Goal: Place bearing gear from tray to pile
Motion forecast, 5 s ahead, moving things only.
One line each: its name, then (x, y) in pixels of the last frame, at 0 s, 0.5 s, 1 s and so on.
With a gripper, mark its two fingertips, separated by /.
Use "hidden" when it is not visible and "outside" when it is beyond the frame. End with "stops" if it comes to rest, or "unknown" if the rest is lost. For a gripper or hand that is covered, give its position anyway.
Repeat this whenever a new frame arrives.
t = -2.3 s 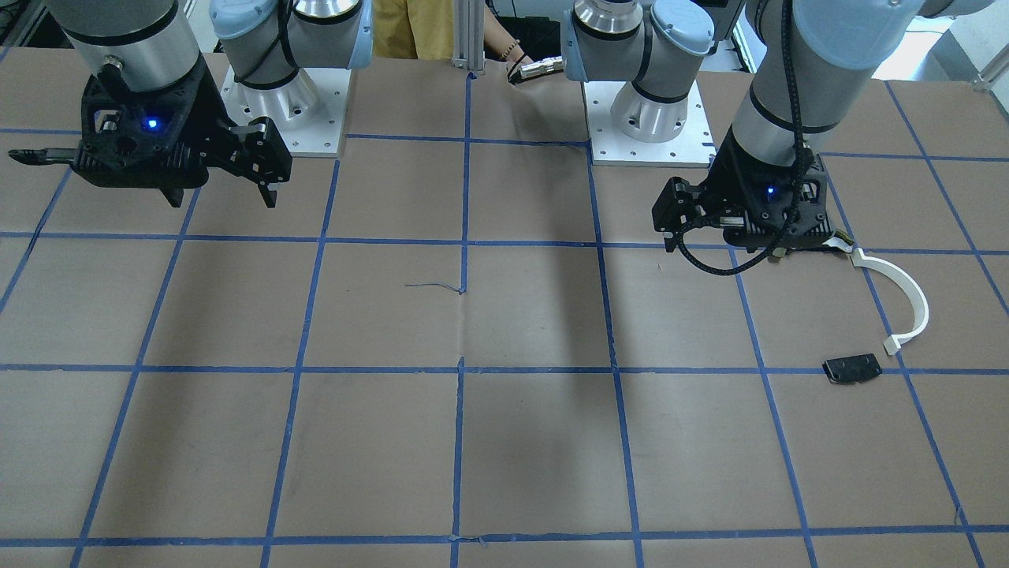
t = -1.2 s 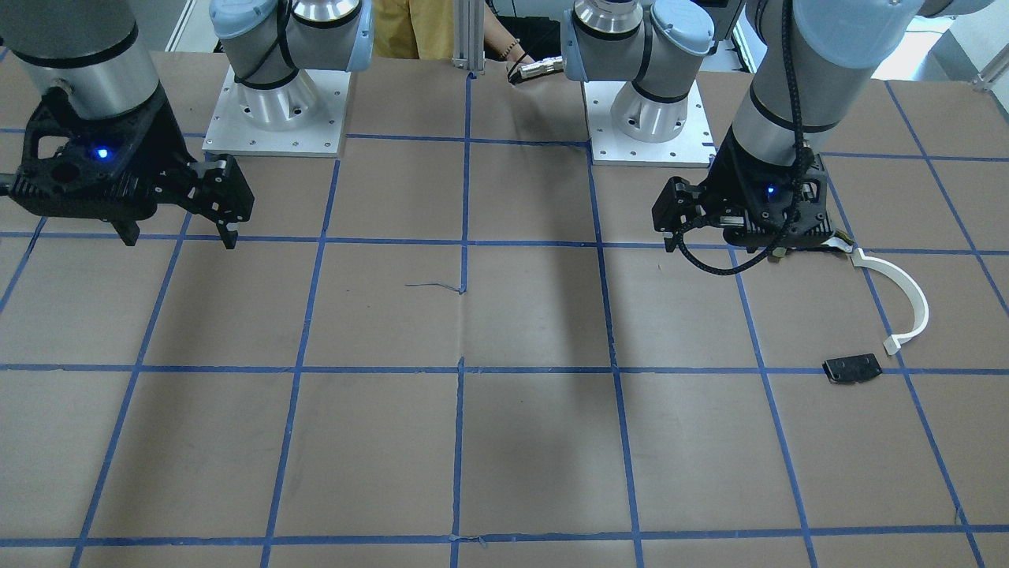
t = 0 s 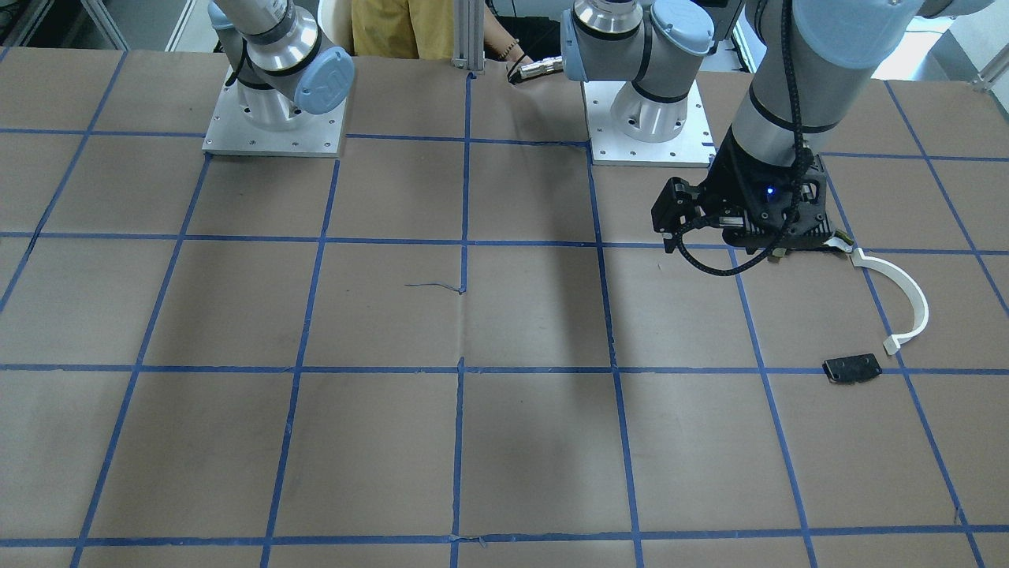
robot's right gripper: outside outside outside outside outside outside outside outside outside outside (45, 340)/(25, 345)

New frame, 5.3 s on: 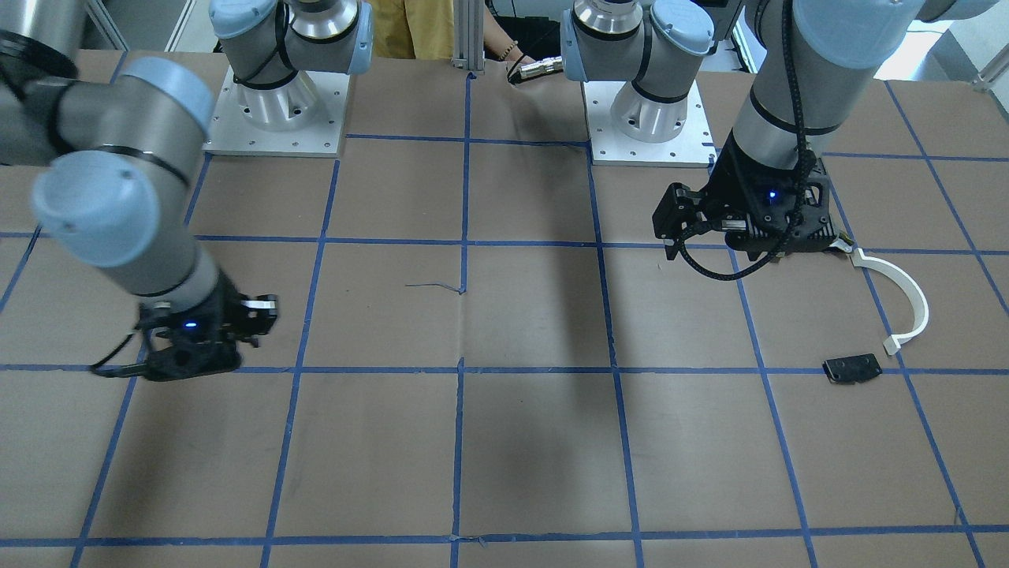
robot's left gripper: (745, 256)/(671, 256) (745, 257)/(671, 256) (739, 258)/(667, 257) (730, 261)/(660, 261) (642, 288)/(578, 289) (558, 326)/(500, 323) (527, 335)/(474, 329) (521, 338)/(472, 332) (509, 338)/(486, 335) (511, 338)/(497, 337) (590, 364)/(575, 365)
robot's right gripper: (257, 343)/(240, 345) (476, 329)/(462, 329) (476, 349)/(435, 349) (188, 346)/(112, 344) outside outside outside outside outside outside outside

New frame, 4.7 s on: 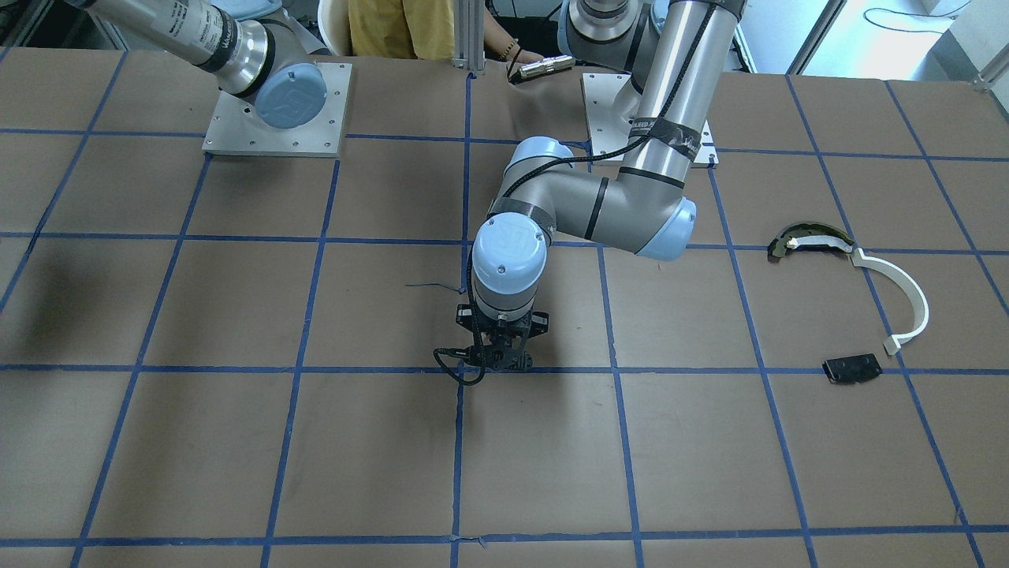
robot's left gripper: (524, 344)/(510, 343) (630, 370)/(615, 370) (770, 357)/(755, 358) (867, 321)/(853, 320) (871, 305)/(858, 304) (853, 305)/(841, 304) (855, 306)/(836, 304) (855, 326)/(807, 326) (740, 351)/(680, 348) (613, 349)/(554, 343) (548, 333)/(492, 327)
robot's right gripper: outside outside (24, 364)/(4, 366) (314, 358)/(297, 357) (481, 332)/(467, 330) (491, 335)/(458, 331) (378, 329)/(306, 326) (293, 214)/(208, 214) (298, 209)/(214, 209) (297, 240)/(212, 241) (299, 249)/(215, 251)

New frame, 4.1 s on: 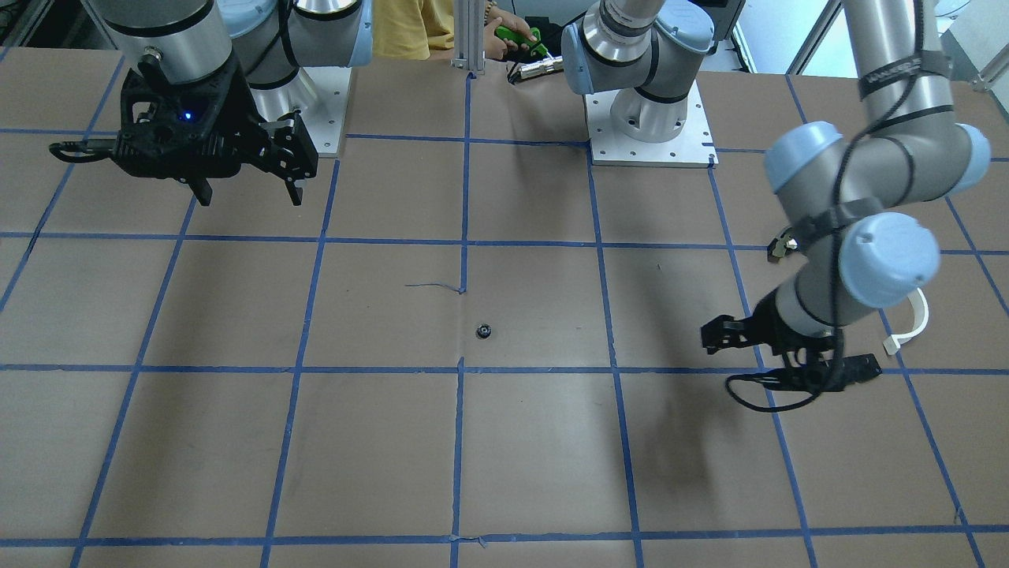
robot's left gripper: (712, 354)/(651, 349) (593, 344)/(534, 339) (541, 332)/(486, 327) (521, 333)/(468, 326) (513, 339)/(461, 333) (498, 337)/(472, 333) (493, 335)/(479, 333) (584, 357)/(569, 356) (760, 365)/(745, 364) (849, 326)/(836, 326) (850, 310)/(839, 310)
robot's right gripper: (299, 215)/(215, 216) (298, 244)/(213, 245) (299, 250)/(216, 251) stops

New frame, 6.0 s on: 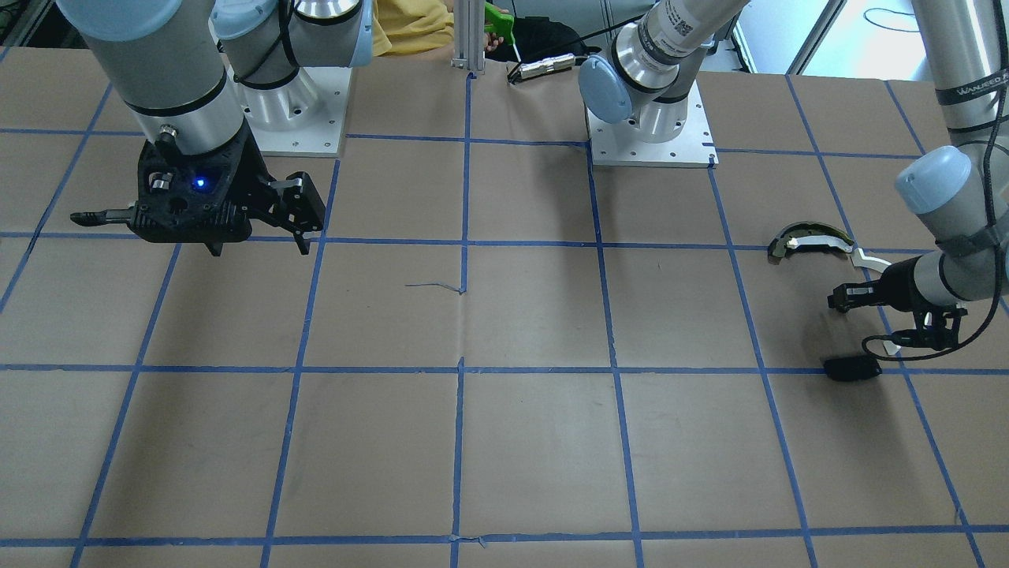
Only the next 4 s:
robot's left gripper: (847, 302)/(829, 302) (860, 302)/(821, 302) (856, 305)/(817, 304) (864, 313)/(818, 312) (846, 340)/(783, 335) (789, 286)/(715, 280) (732, 247)/(659, 234) (735, 245)/(664, 233) (751, 244)/(681, 236)

